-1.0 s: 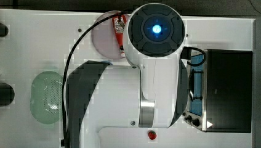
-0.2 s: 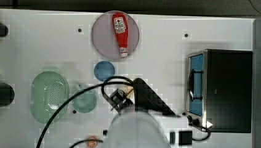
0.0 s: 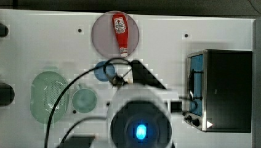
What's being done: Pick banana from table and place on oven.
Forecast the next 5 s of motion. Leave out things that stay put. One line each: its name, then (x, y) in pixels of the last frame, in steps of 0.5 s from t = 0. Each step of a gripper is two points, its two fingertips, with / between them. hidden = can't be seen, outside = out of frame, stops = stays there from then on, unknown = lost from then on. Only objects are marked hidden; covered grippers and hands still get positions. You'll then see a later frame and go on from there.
peeled yellow banana: (128, 88) (128, 88) (128, 88) (128, 88) (128, 88) (132, 82) (136, 75) (139, 70) hidden hidden hidden
gripper: (141, 103)/(122, 82) (141, 87)/(127, 72) (140, 96)/(128, 83) (132, 95)/(121, 83) (130, 93)/(125, 88) (130, 90)/(126, 86) (134, 84)/(128, 78) (154, 77)/(147, 68) (221, 88)/(215, 80) (235, 101)/(227, 92) (245, 95)/(227, 80)

